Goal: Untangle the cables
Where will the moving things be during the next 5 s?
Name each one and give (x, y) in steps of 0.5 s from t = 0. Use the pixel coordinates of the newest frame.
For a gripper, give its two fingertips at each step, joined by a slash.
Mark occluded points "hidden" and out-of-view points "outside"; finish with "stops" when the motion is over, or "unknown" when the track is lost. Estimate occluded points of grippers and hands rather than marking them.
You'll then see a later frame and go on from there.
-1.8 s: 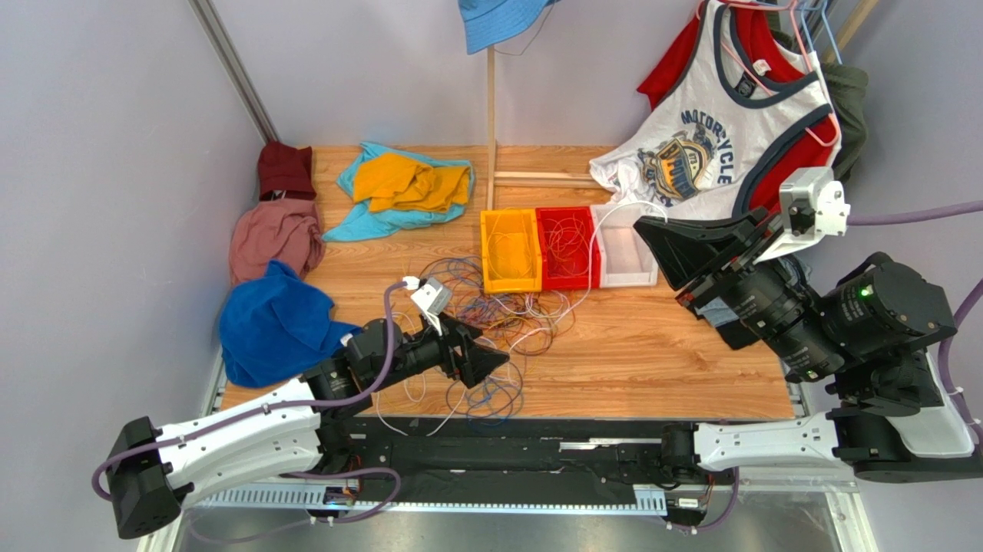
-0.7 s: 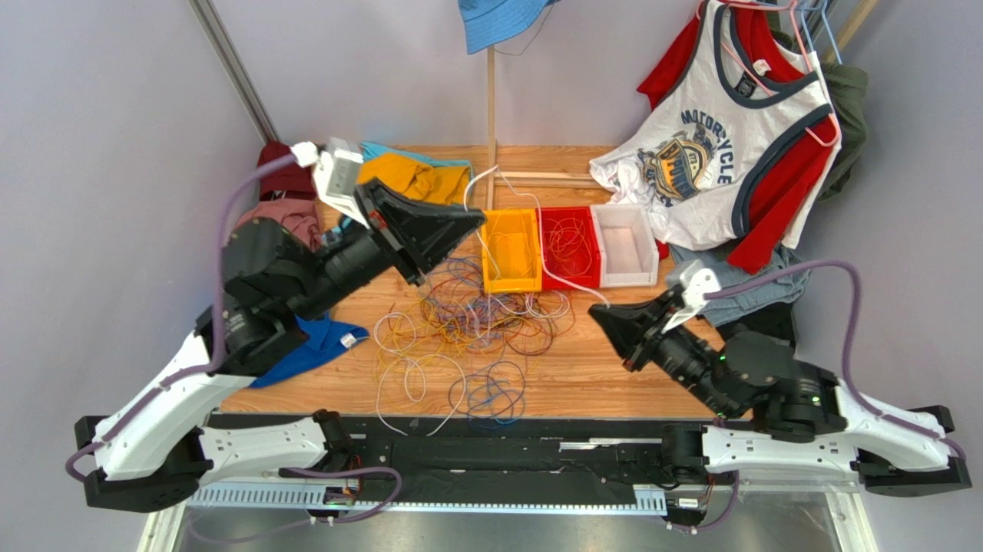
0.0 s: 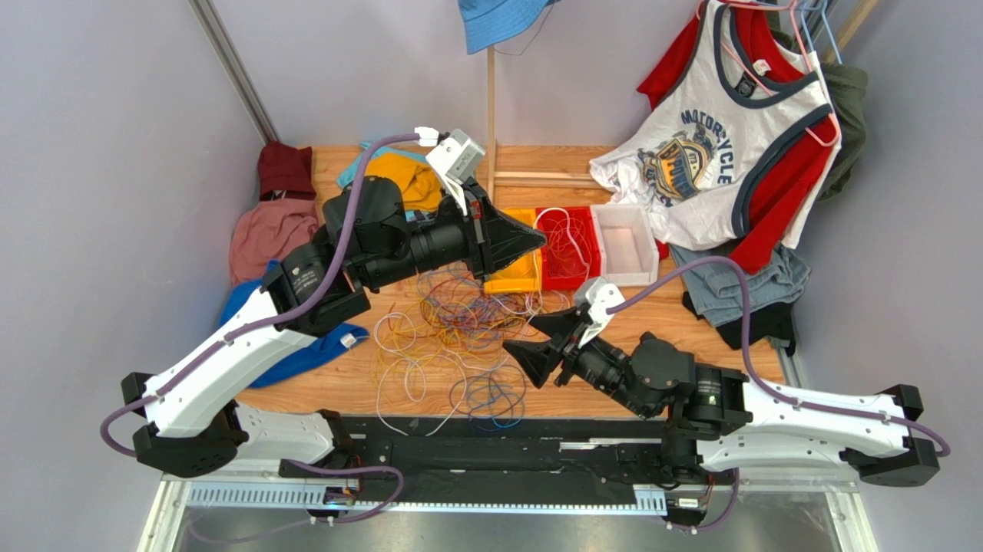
white cable: (534, 296) (527, 299) (530, 300) (528, 298) (530, 299) (533, 290) (532, 278) (532, 276) (542, 277) (567, 287) (620, 281)
robot's left gripper: (545, 237)/(545, 237) (544, 236)/(544, 236) (551, 243)/(551, 243) (544, 233)/(544, 233) (543, 233)/(543, 233) (549, 245)/(549, 245) (531, 223)/(531, 223) (537, 230)/(537, 230) (527, 240)/(527, 240) (468, 238)/(512, 252) (425, 293)/(469, 297)
robot's right gripper: (506, 341)/(527, 319) (522, 329)/(546, 311) (537, 304)/(567, 289) (527, 335)/(550, 310) (501, 359)/(525, 318) (503, 316)/(535, 291) (519, 313)/(550, 292) (509, 317)/(543, 296) (525, 283)/(525, 283) (566, 272)/(566, 272) (605, 210)/(605, 210)

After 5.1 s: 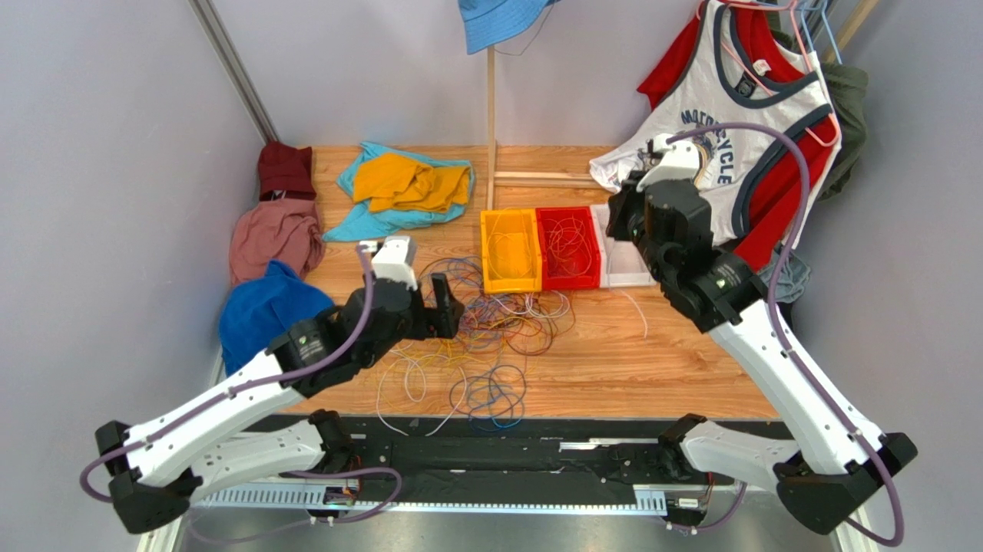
white cable: (622, 270) (628, 250) stops
robot's left gripper: (419, 303)/(462, 305) (414, 346)/(449, 345) (415, 357)/(450, 356) (419, 357)/(455, 356) (425, 359)/(461, 358) (434, 359)/(469, 358) (436, 358)/(470, 357) (435, 361)/(469, 360) (436, 361)/(469, 360) (432, 358)/(466, 357) (435, 362)/(473, 361)
robot's right gripper: (612, 197)/(612, 197) (606, 168)/(606, 168) (619, 166)/(619, 166) (620, 146)/(620, 146) (619, 145)/(619, 145) (623, 198)/(623, 198) (617, 204)/(617, 204) (614, 218)/(627, 219) (623, 203)/(651, 210) (600, 216)/(625, 222) (551, 318)/(571, 314)

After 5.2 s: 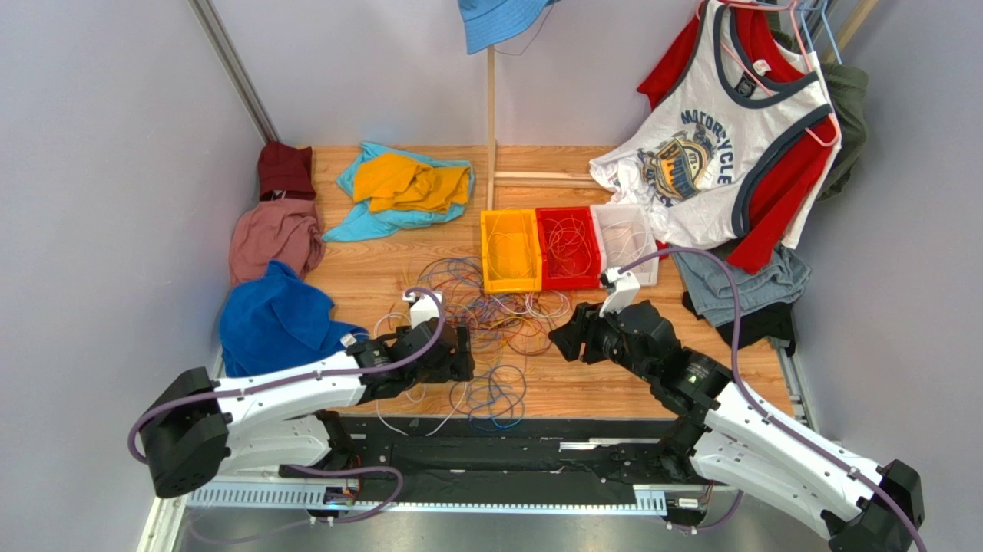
yellow cable: (435, 342) (424, 309) (395, 248) (454, 273) (497, 258) (511, 245) (513, 242) stops
yellow cable: (430, 353) (432, 348) (428, 357) (428, 379) stops
robot's left gripper: (433, 363)/(472, 362) (444, 278)/(444, 278) (397, 207)/(397, 207) (459, 227)/(459, 227) (509, 207)/(509, 207) (524, 181)/(524, 181) (530, 184)/(530, 184) (530, 168)/(530, 168) (532, 158)/(532, 158) (528, 131)/(528, 131) (529, 147)/(529, 147)
robot's right gripper: (551, 333)/(569, 328) (554, 336)/(570, 331) (548, 325)/(563, 314) (540, 308)/(557, 292) (586, 317)/(605, 306) (596, 323)/(616, 315) stops

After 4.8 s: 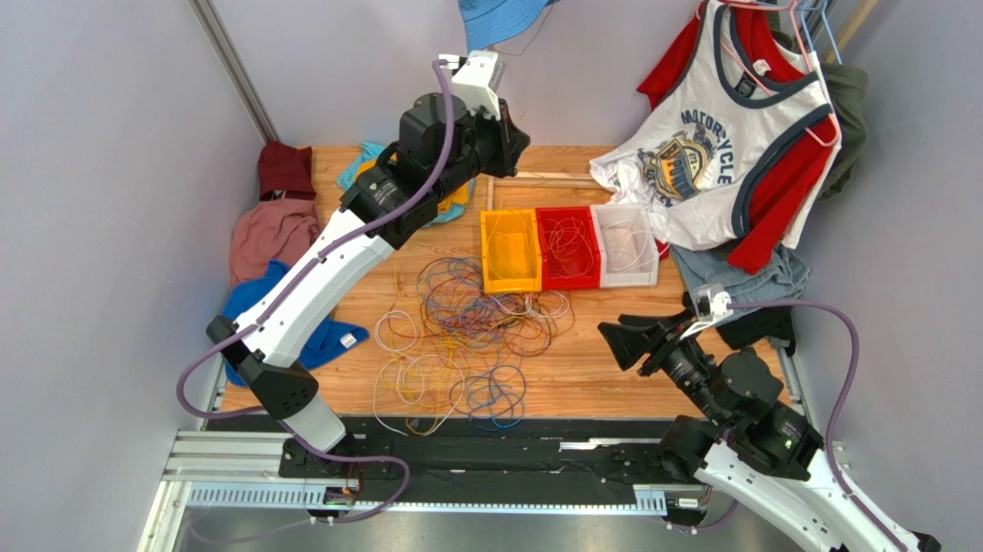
robot's left gripper: (529, 138)/(529, 138) (532, 157)/(532, 157) (536, 180)/(536, 180) (535, 211)/(535, 211) (524, 193)/(524, 193) (520, 194)/(520, 194) (508, 216)/(517, 217) (489, 198)/(522, 201) (520, 242)/(522, 242) (561, 251)/(561, 251) (516, 238)/(516, 238)

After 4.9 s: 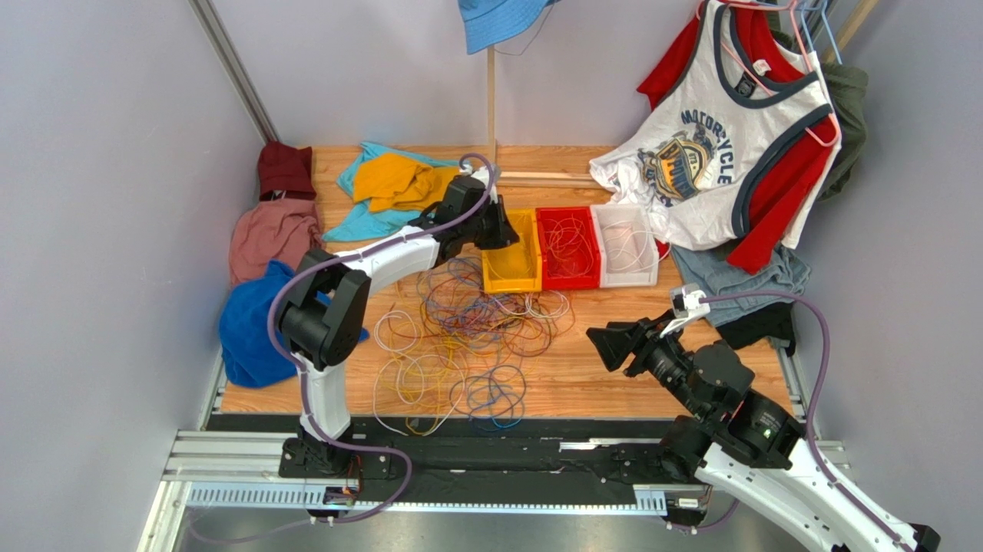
robot's left gripper: (518, 238)/(518, 238) (499, 240)/(499, 240) (497, 220)/(508, 219) (481, 208)/(503, 208) (527, 242)/(547, 245) (531, 238)/(558, 242) (531, 256)/(550, 258) (516, 239)/(516, 239) (499, 237)/(499, 237) (499, 246)/(504, 246) (487, 228)/(507, 229)

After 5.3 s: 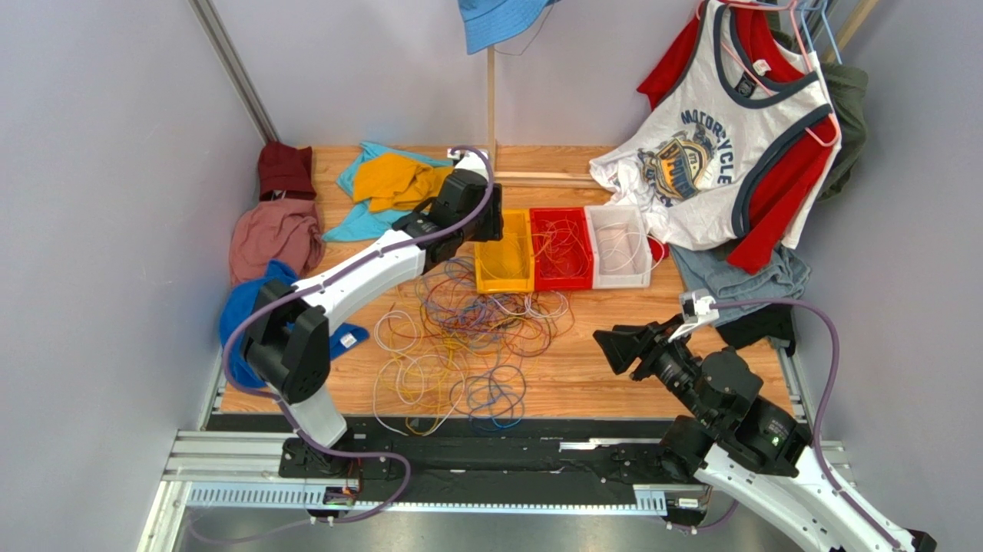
yellow cable: (428, 379) (428, 379) (428, 379) (428, 379) (431, 380) (441, 361) (429, 339) (417, 307) (441, 254) (453, 271) (509, 261)
robot's left gripper: (481, 221)/(502, 222) (416, 271)/(453, 269) (415, 335)/(442, 332) (436, 377)/(462, 378) (420, 392)/(451, 391) (462, 366)/(462, 366) (433, 248)/(433, 248) (386, 268)/(386, 268) (477, 174)/(477, 174) (478, 213)/(478, 213) (529, 205)/(529, 205)
robot's right gripper: (596, 332)/(614, 327) (592, 334)/(610, 329) (578, 341)/(594, 337) (575, 344)/(590, 340) (573, 344)/(589, 340) (573, 344)/(589, 341) (573, 346)/(588, 342) (541, 355)/(556, 349) (473, 334)/(493, 316) (493, 315)/(515, 302) (581, 319)/(600, 312)

